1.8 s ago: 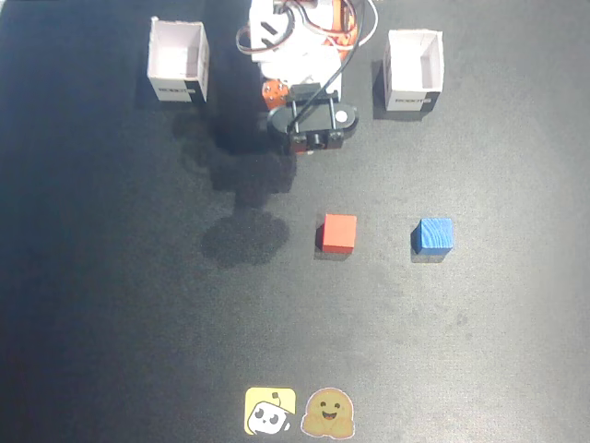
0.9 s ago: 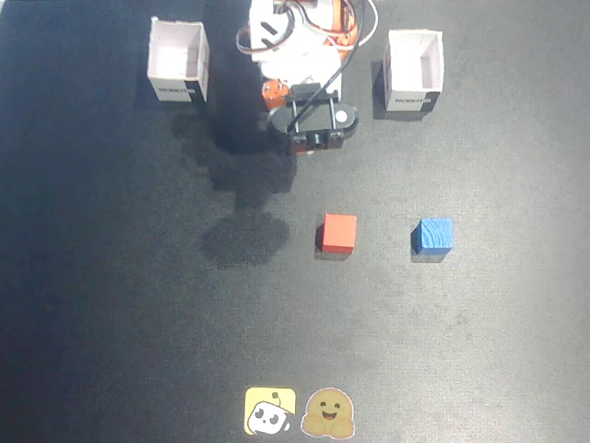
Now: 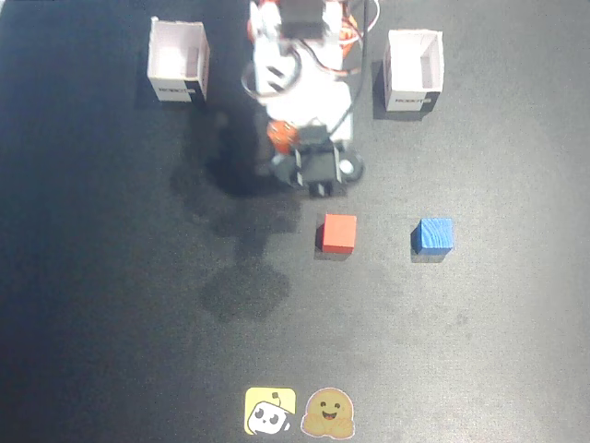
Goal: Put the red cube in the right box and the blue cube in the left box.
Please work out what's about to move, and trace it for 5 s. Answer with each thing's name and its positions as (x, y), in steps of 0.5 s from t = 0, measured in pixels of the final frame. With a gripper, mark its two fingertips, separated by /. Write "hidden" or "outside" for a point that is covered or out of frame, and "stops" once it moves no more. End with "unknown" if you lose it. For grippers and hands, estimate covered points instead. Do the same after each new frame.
red cube: (339, 234) hidden hidden (339, 234) (331, 228) (290, 200) (250, 173) (204, 135) (165, 93) (162, 59) (171, 47)
gripper: (314, 183)/(314, 183) (347, 224)/(327, 225) (358, 236)/(326, 237) (358, 240)/(324, 239) (359, 246)/(333, 245) (335, 227)/(308, 226) (278, 201)/(250, 197) (218, 160)/(194, 147) (173, 113)/(155, 93) (161, 76)/(148, 53) (167, 62)/(156, 39)

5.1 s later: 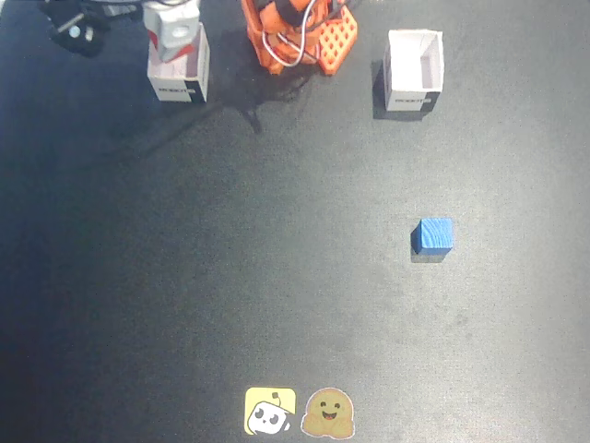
red cube: (173, 44) (177, 53) stops
gripper: (166, 60)/(156, 36) (165, 60)/(152, 30) (169, 95)/(169, 95) (253, 133)/(253, 133) (303, 143)/(303, 143) (334, 152)/(334, 152) (390, 175)/(384, 176) (423, 209)/(402, 212) (449, 236)/(415, 240) (455, 240)/(415, 245) (456, 237)/(423, 240)

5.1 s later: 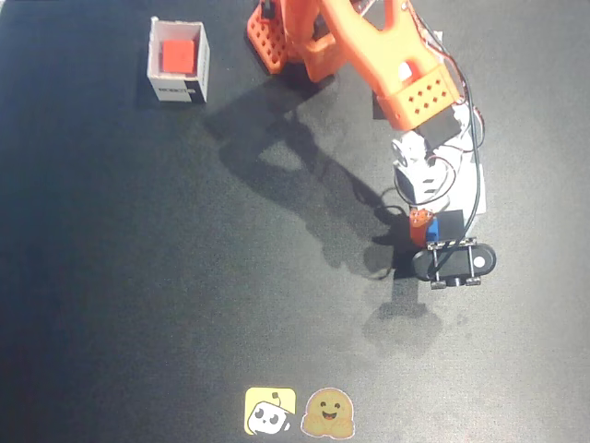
blue cube: (442, 235) (428, 209) (415, 184) (431, 138) (433, 94) (424, 63) (421, 55) (415, 62) (410, 69) stops
gripper: (456, 237)/(427, 240) (444, 216)/(418, 217) (425, 182)/(398, 185) (446, 138)/(420, 147) (441, 92)/(417, 104) (427, 59)/(406, 73) (428, 51)/(408, 67) (429, 51)/(409, 67) (419, 80)/(419, 80) (334, 148)/(334, 148) (301, 146)/(301, 146)

